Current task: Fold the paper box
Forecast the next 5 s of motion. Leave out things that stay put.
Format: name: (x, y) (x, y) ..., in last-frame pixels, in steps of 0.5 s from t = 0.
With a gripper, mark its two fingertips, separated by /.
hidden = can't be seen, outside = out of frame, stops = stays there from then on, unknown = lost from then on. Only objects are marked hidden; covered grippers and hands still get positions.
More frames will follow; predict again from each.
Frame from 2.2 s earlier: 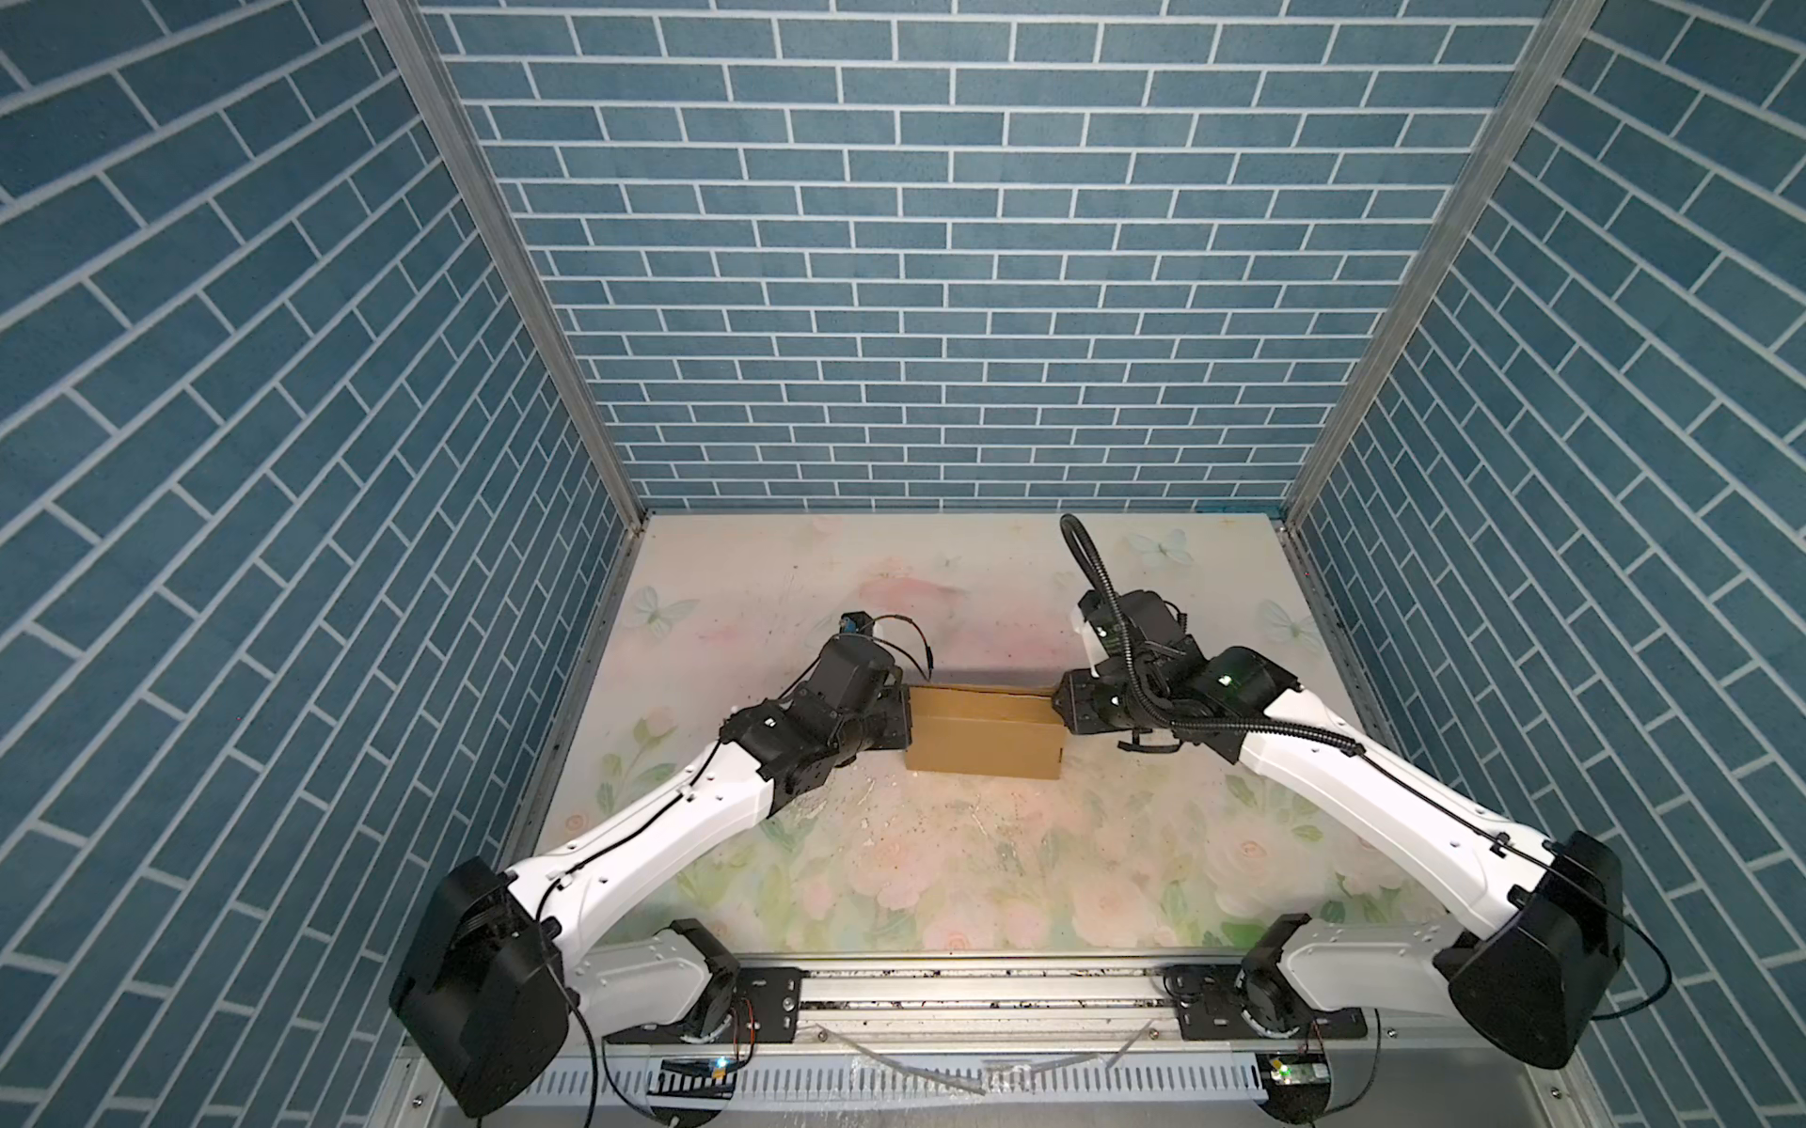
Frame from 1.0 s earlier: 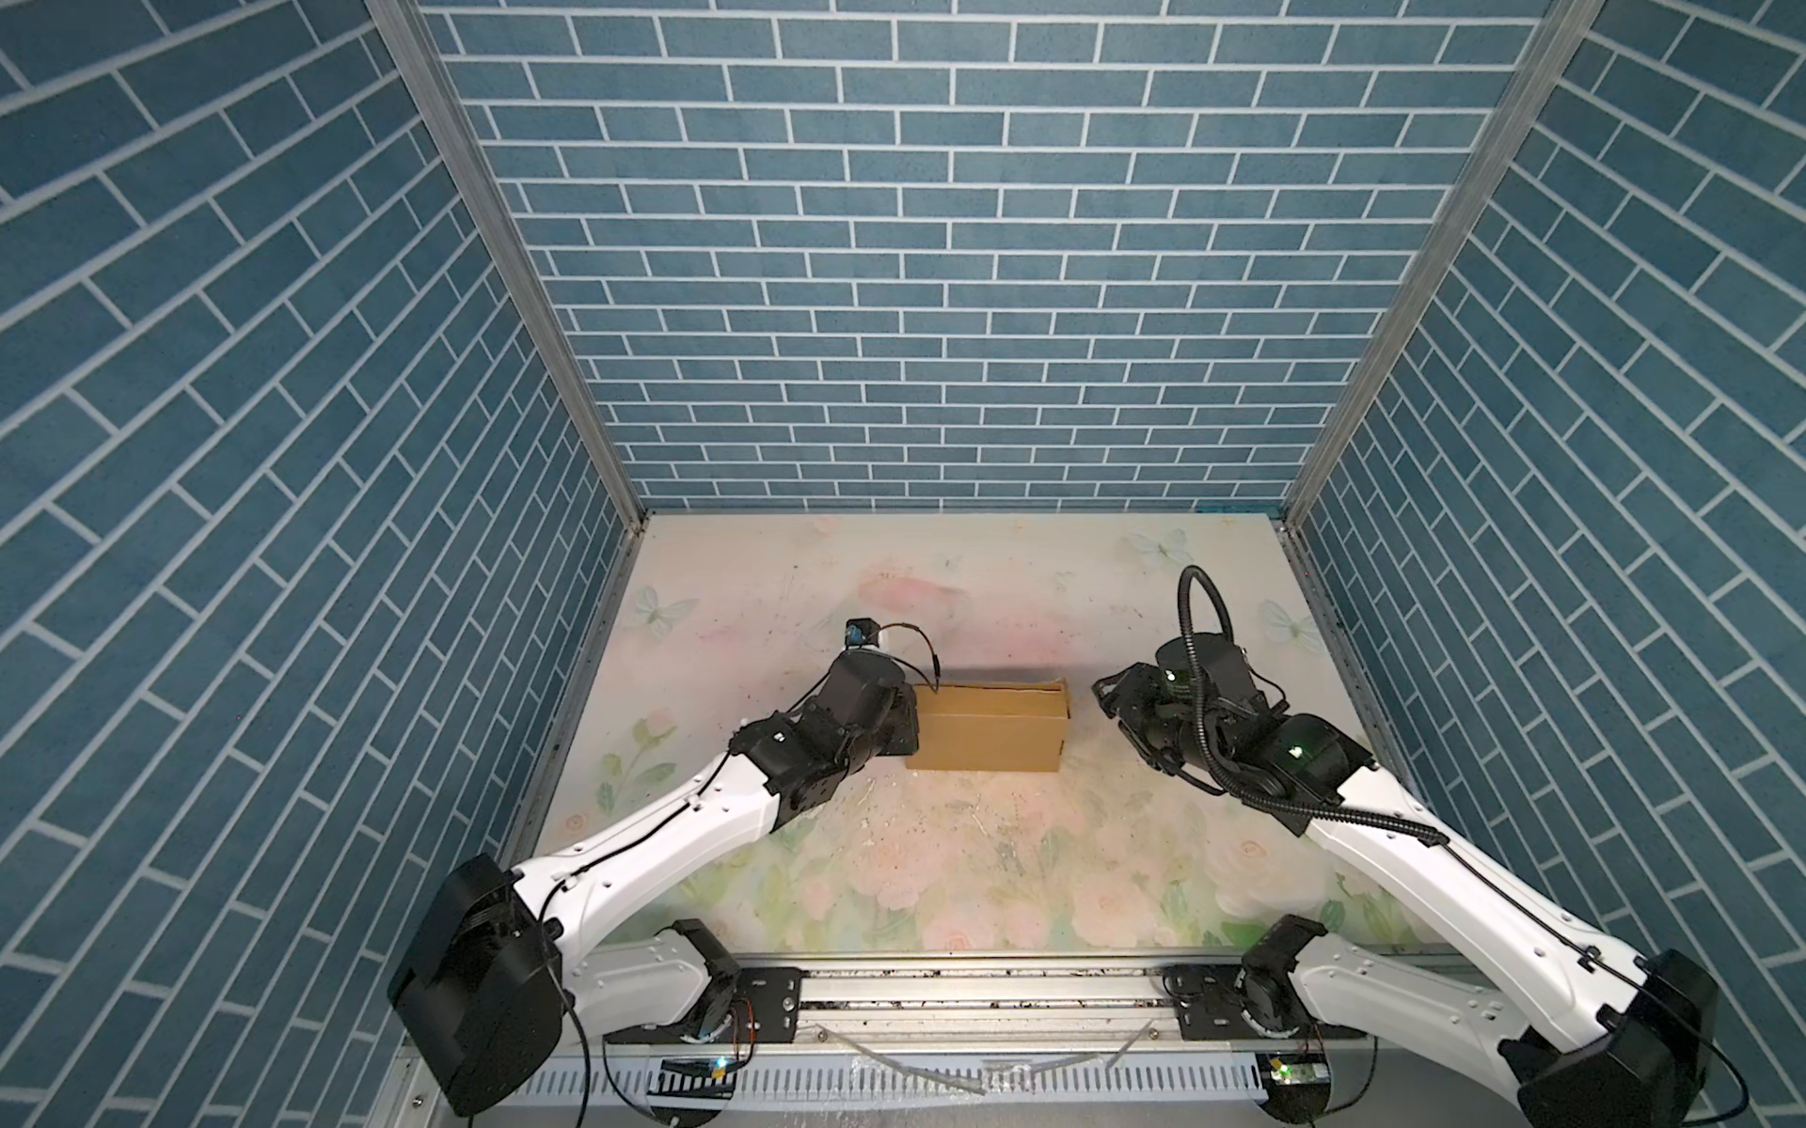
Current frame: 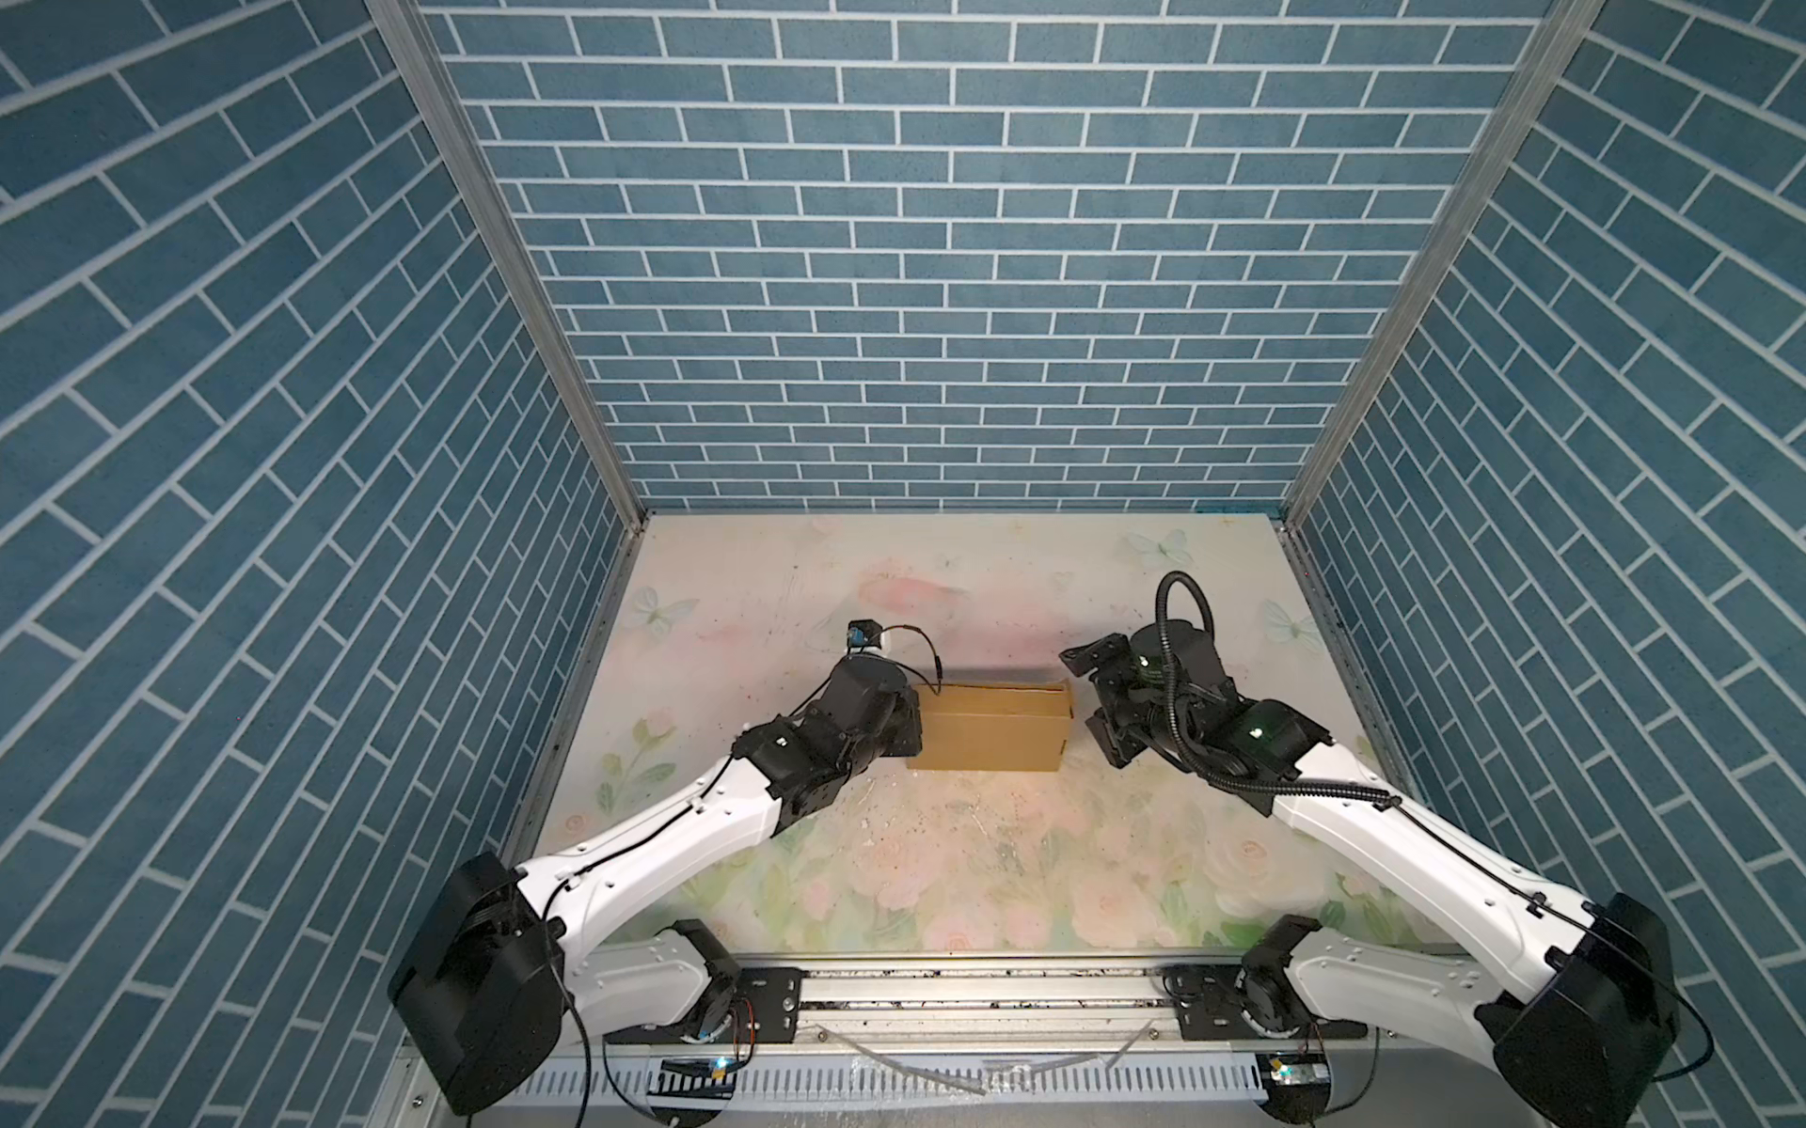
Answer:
robot's left gripper: (907, 704)/(908, 704) (905, 706)/(906, 706) (904, 708)/(906, 708) (905, 708)/(906, 708) (905, 708)/(907, 708) (899, 710)/(908, 710) (890, 714)/(908, 713) (884, 719)/(909, 718) stops
robot's right gripper: (1065, 655)/(1088, 717) (1051, 658)/(1070, 718) (1043, 675)/(1063, 732) (1042, 675)/(1056, 721) (1042, 677)/(1054, 714) (1039, 675)/(1050, 709) (1038, 675)/(1048, 706) (1038, 674)/(1047, 703) (1036, 672)/(1044, 701) stops

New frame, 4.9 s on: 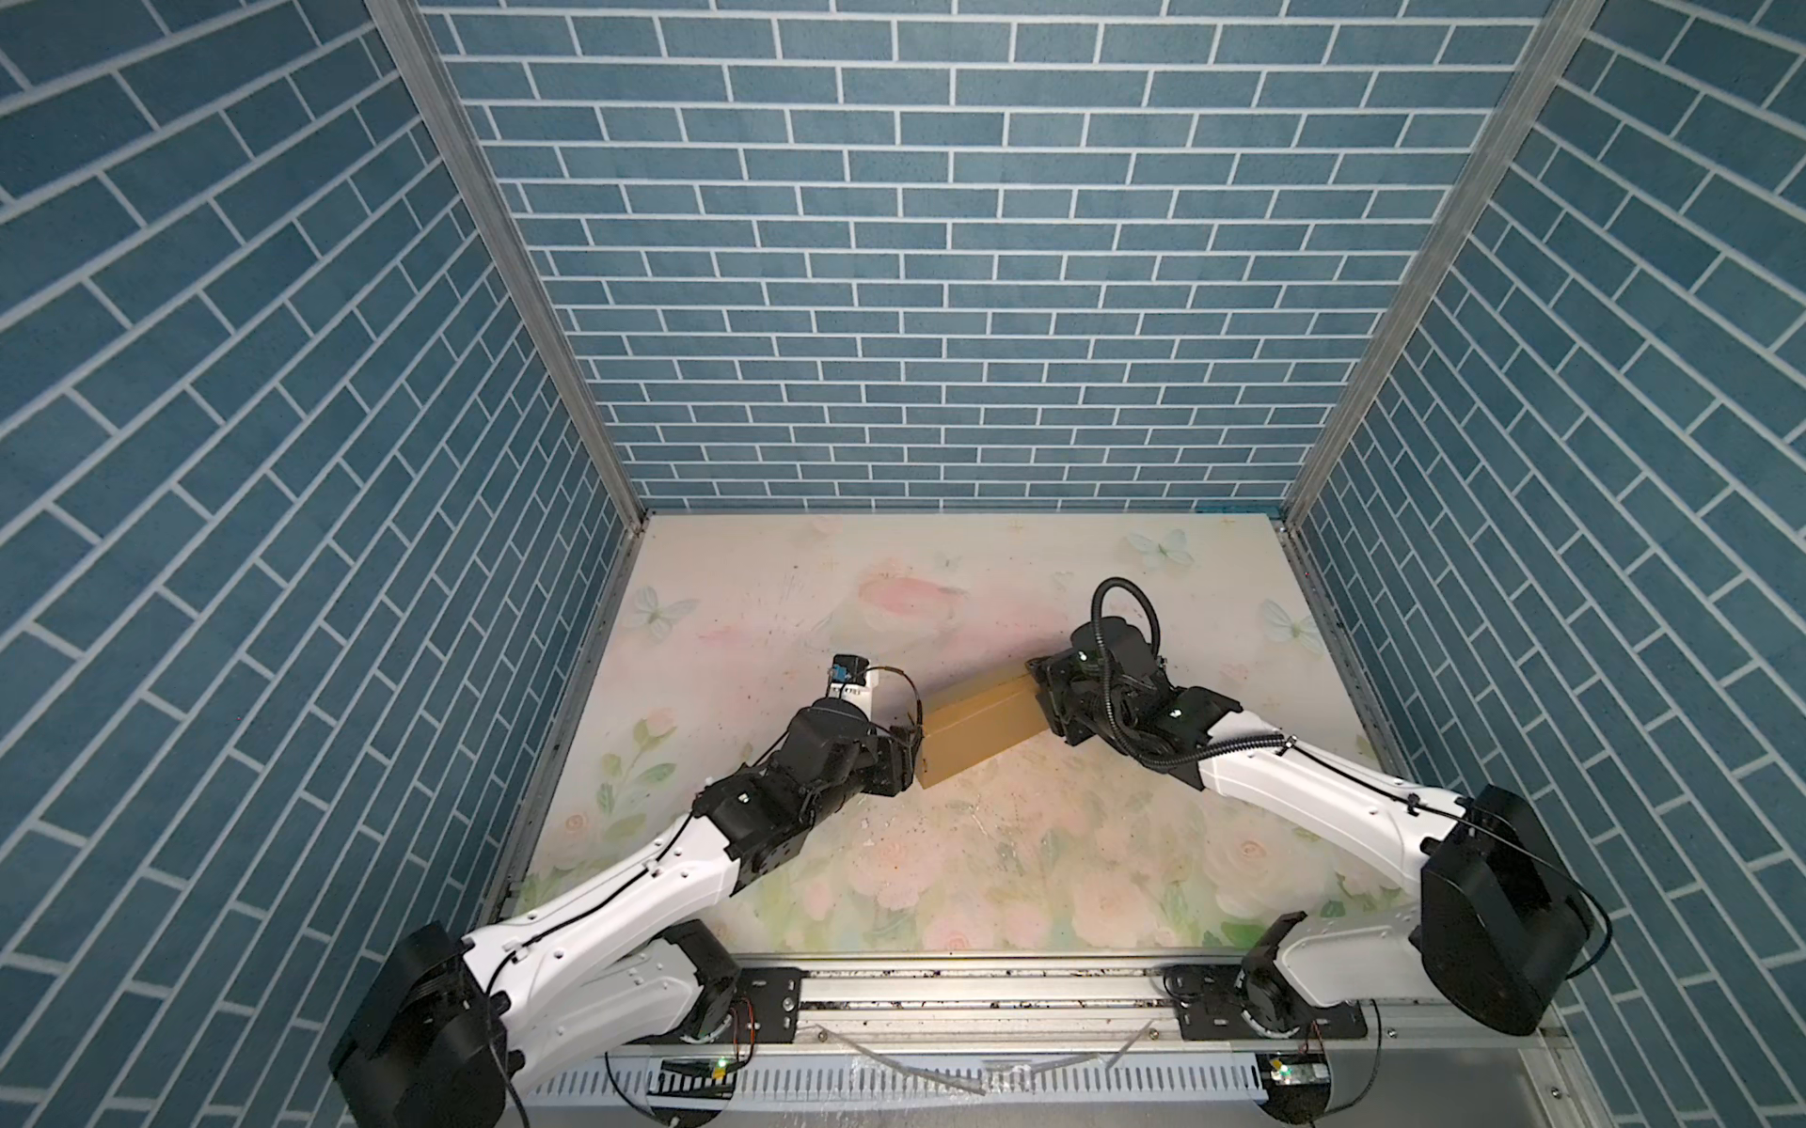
robot's left gripper: (878, 728)/(922, 733) (877, 724)/(922, 731) (864, 713)/(912, 716) (871, 709)/(916, 705) (874, 713)/(918, 709) (872, 719)/(915, 714) (871, 719)/(914, 714) (867, 717)/(912, 712) (860, 714)/(907, 709) (835, 694)/(881, 683) (826, 721)/(864, 703)
robot's right gripper: (1029, 664)/(1037, 693) (1022, 661)/(1031, 691) (1021, 661)/(1030, 690) (1021, 661)/(1029, 690) (1020, 661)/(1029, 689) (1017, 661)/(1025, 689) (1015, 663)/(1030, 702) (1025, 671)/(1049, 718) (1034, 675)/(1064, 722) (1075, 627)/(1110, 656) (1054, 618)/(1077, 629)

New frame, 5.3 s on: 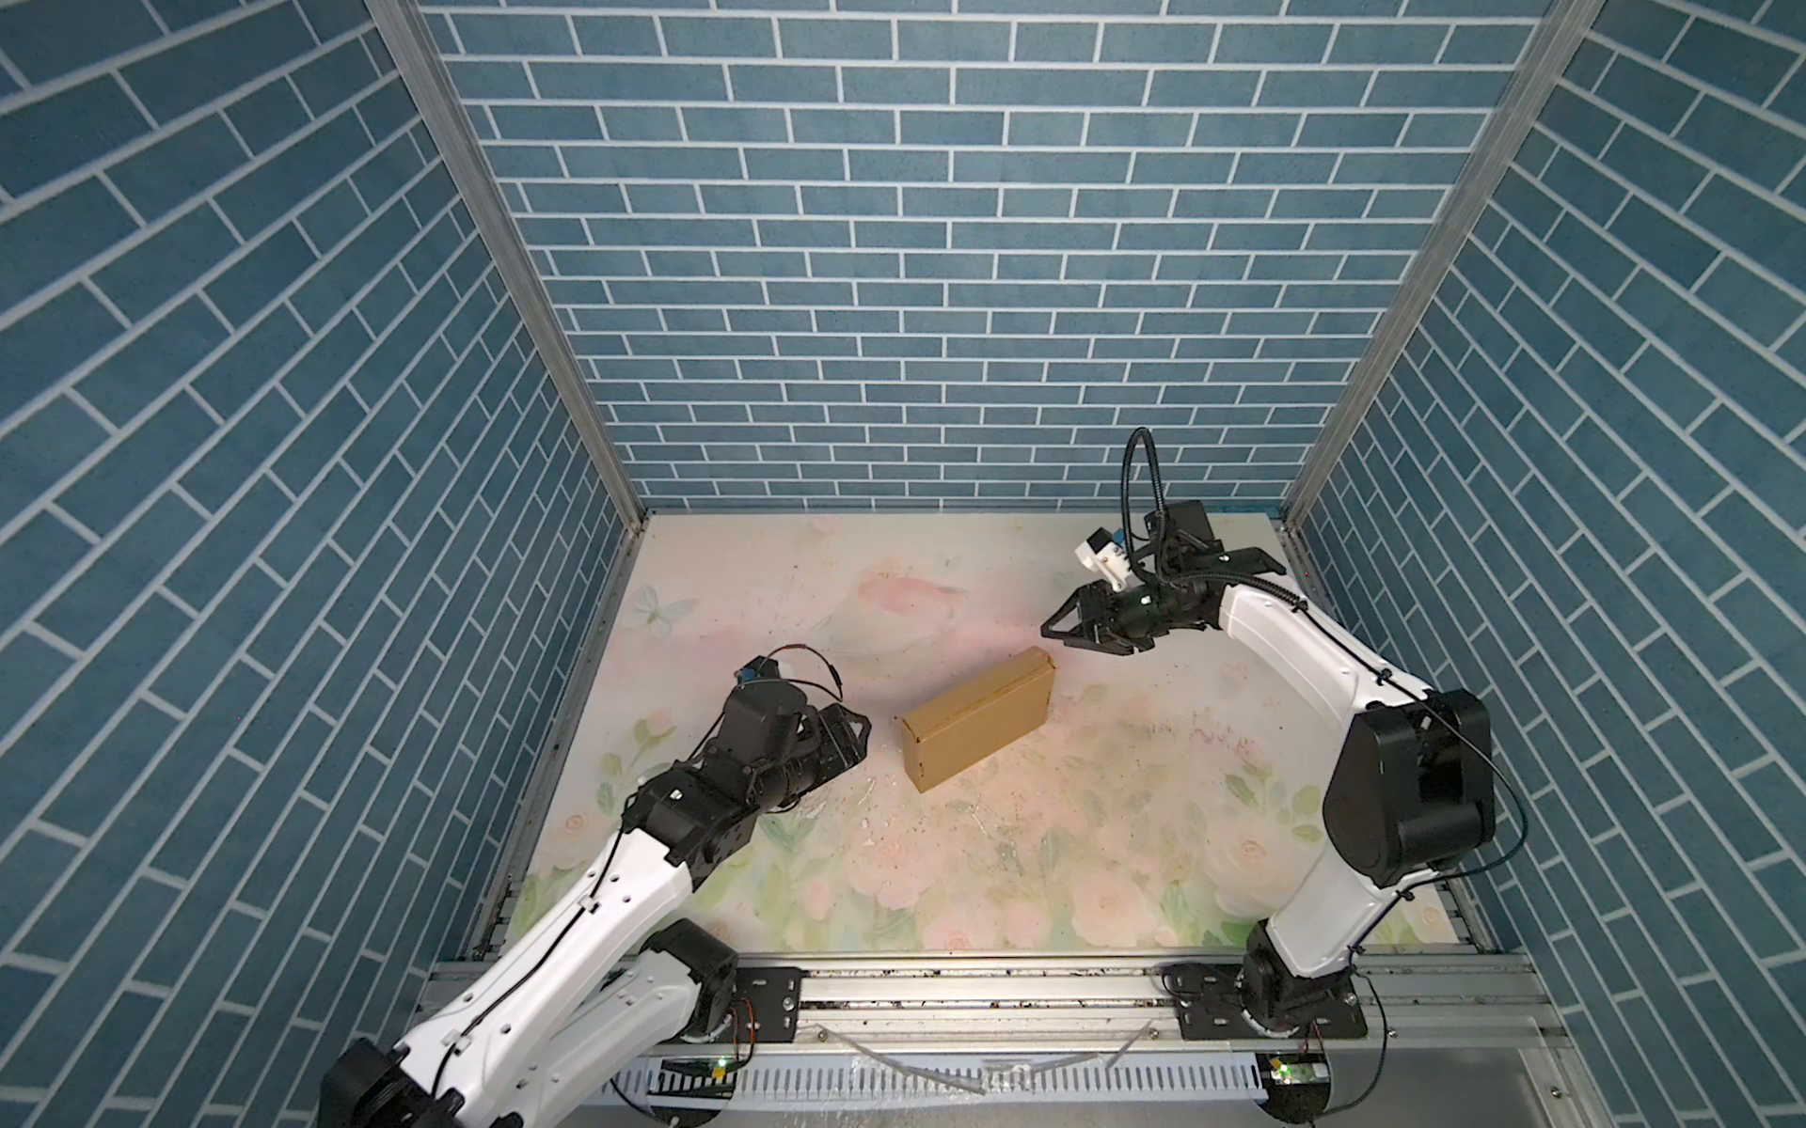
robot's left gripper: (831, 747)/(869, 723) (863, 735)/(898, 711) (879, 732)/(912, 710) (883, 735)/(916, 714) (883, 735)/(916, 714) (884, 736)/(916, 715) (882, 737)/(915, 715) (877, 742)/(912, 721) (883, 746)/(918, 726) (881, 741)/(918, 722) (892, 755)/(926, 740)

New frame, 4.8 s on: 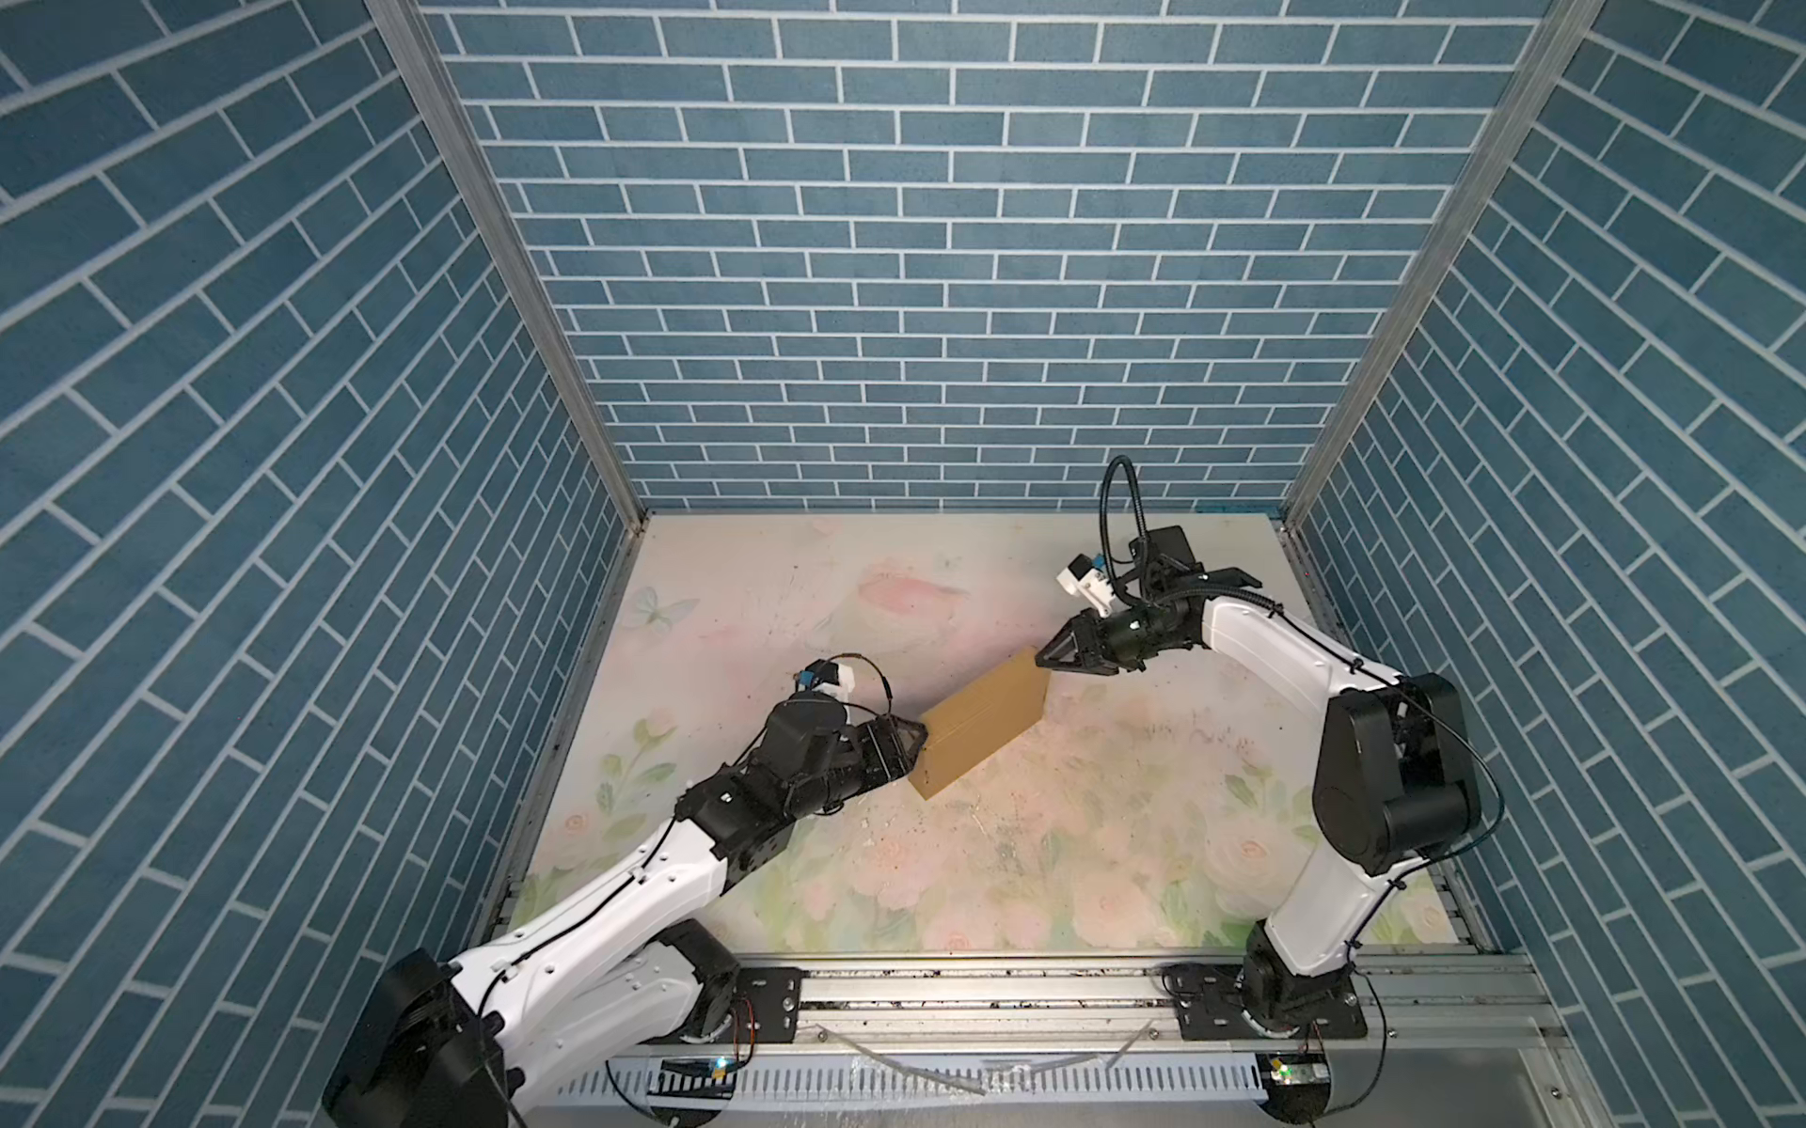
robot's right gripper: (1037, 662)/(1047, 665) (1036, 662)/(1047, 665) (1039, 658)/(1049, 661) (1040, 666)/(1047, 668) (1052, 678)/(1058, 679) (1061, 704)/(1071, 706) stops

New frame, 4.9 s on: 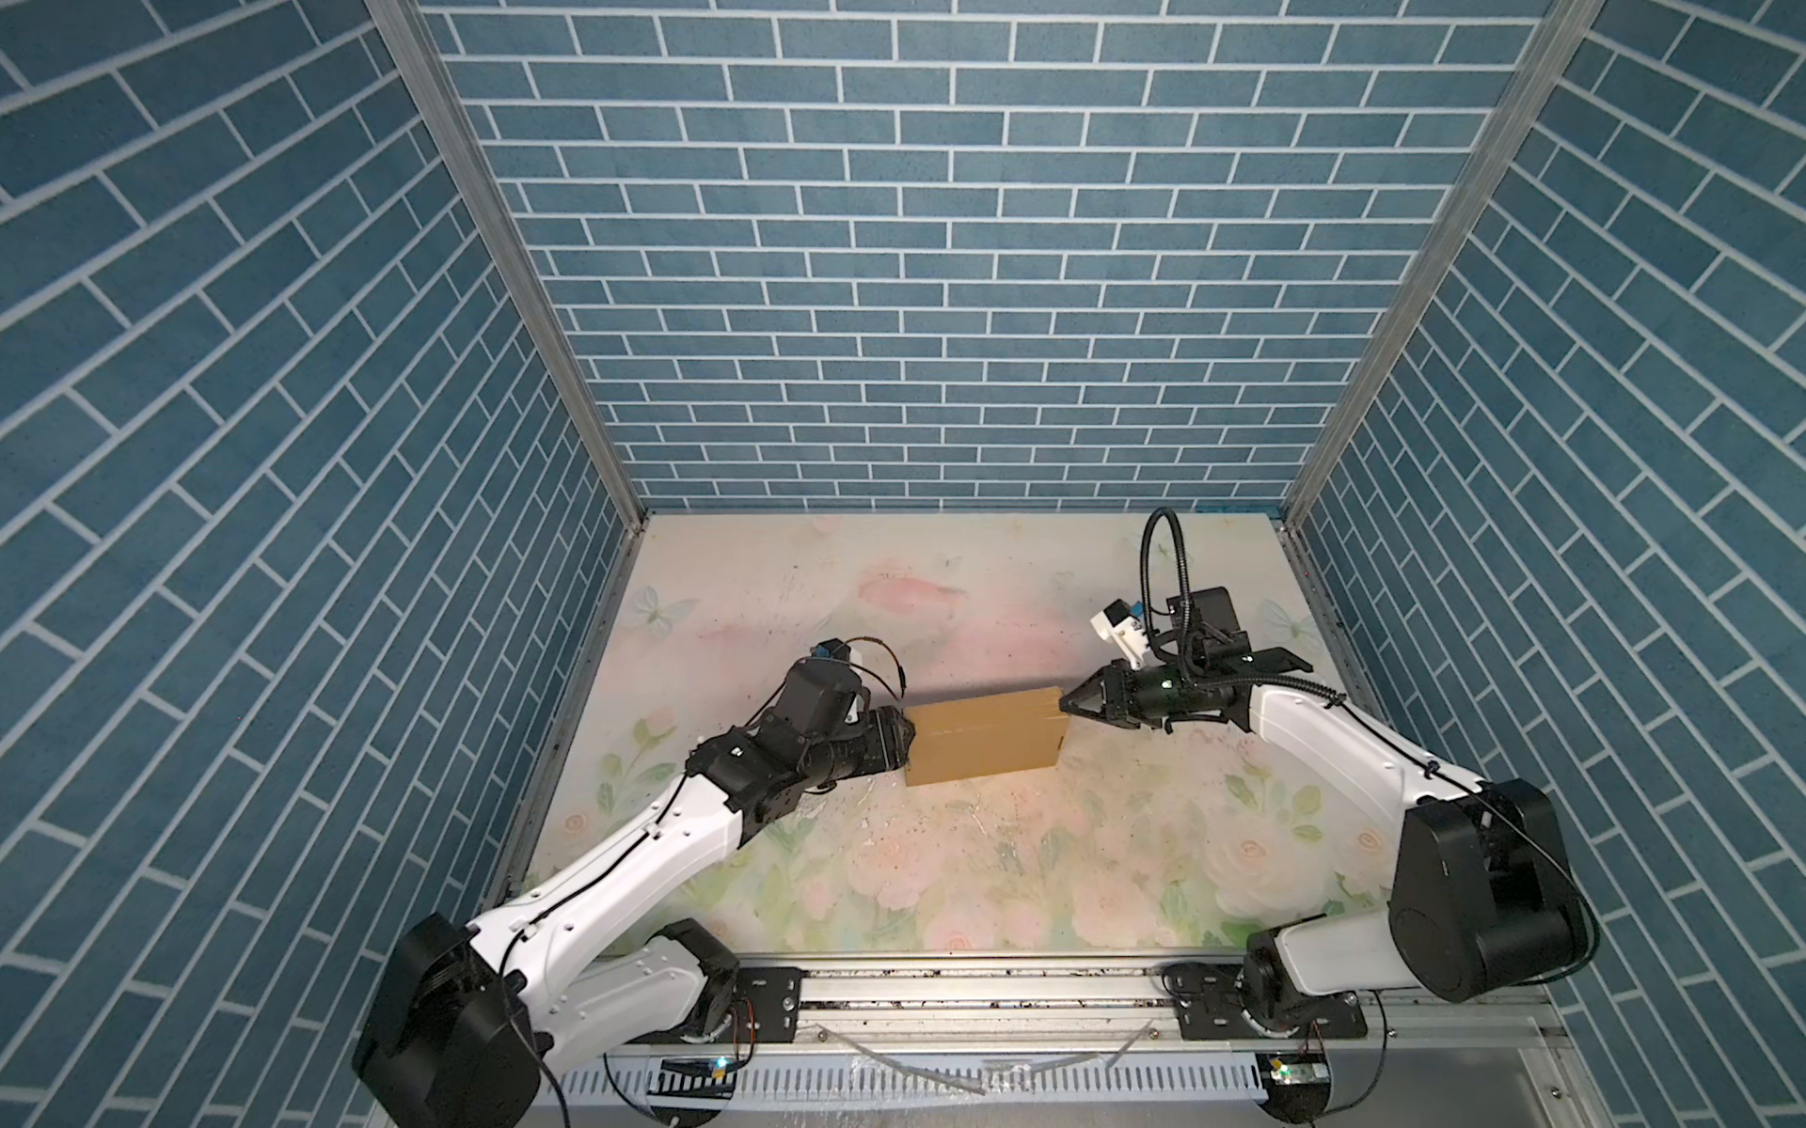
brown cardboard box: (982, 733) (982, 733) (985, 733) (968, 748) (970, 754) (969, 771) (968, 789) (968, 792) (974, 790) (996, 775) (1005, 773)
robot's left gripper: (871, 738)/(913, 730) (877, 741)/(915, 732) (879, 741)/(915, 732) (855, 790)/(891, 780) (839, 811)/(875, 800) (834, 813)/(871, 801) (833, 817)/(869, 804) (837, 836)/(872, 821) (865, 843)/(902, 829) (886, 825)/(922, 811) (890, 810)/(927, 798)
robot's right gripper: (1061, 708)/(1066, 709) (1061, 707)/(1065, 709) (1062, 713)/(1067, 715) (1047, 742)/(1053, 742) (1051, 750)/(1059, 752) (1052, 758)/(1063, 760) (1056, 767)/(1070, 770) (1041, 741)/(1059, 745) (1029, 749)/(1051, 752) (1027, 749)/(1047, 752) (1039, 740)/(1062, 743)

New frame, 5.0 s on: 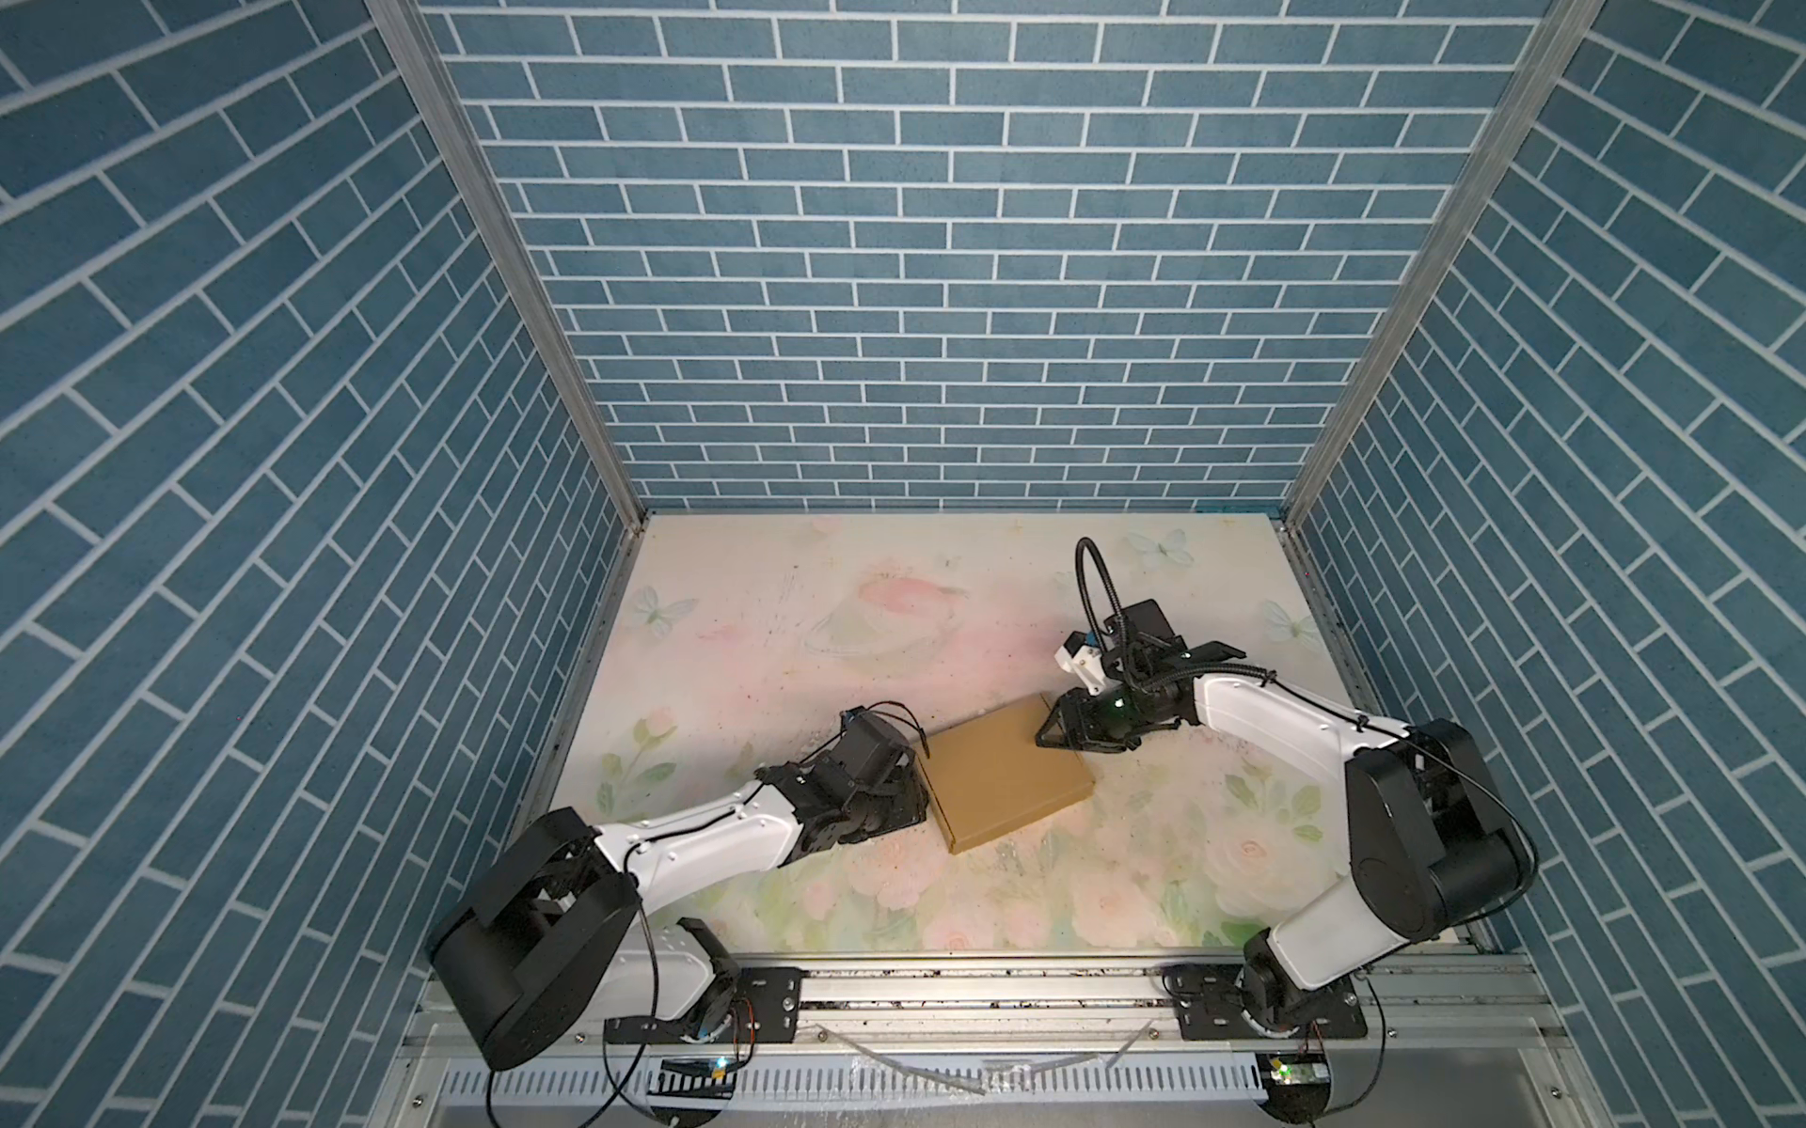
brown cardboard box: (1005, 773) (1021, 761) (1027, 759) (1043, 747) stops
robot's left gripper: (890, 810)/(927, 798) (909, 767)/(946, 758) (921, 755)/(958, 747) (962, 723)/(996, 715) (913, 681)/(961, 671) (792, 660)/(860, 645) (691, 694)/(766, 680) (656, 713)/(730, 701) (649, 678)/(722, 666) (683, 677)/(752, 667) (696, 663)/(765, 659)
robot's right gripper: (1040, 740)/(1062, 743) (1059, 727)/(1081, 730) (1070, 718)/(1093, 721) (1086, 715)/(1112, 717) (1098, 705)/(1142, 710) (1129, 680)/(1195, 692) (1177, 680)/(1248, 701) (1204, 690)/(1280, 711) (1214, 684)/(1292, 701) (1230, 685)/(1306, 701) (1240, 672)/(1315, 690)

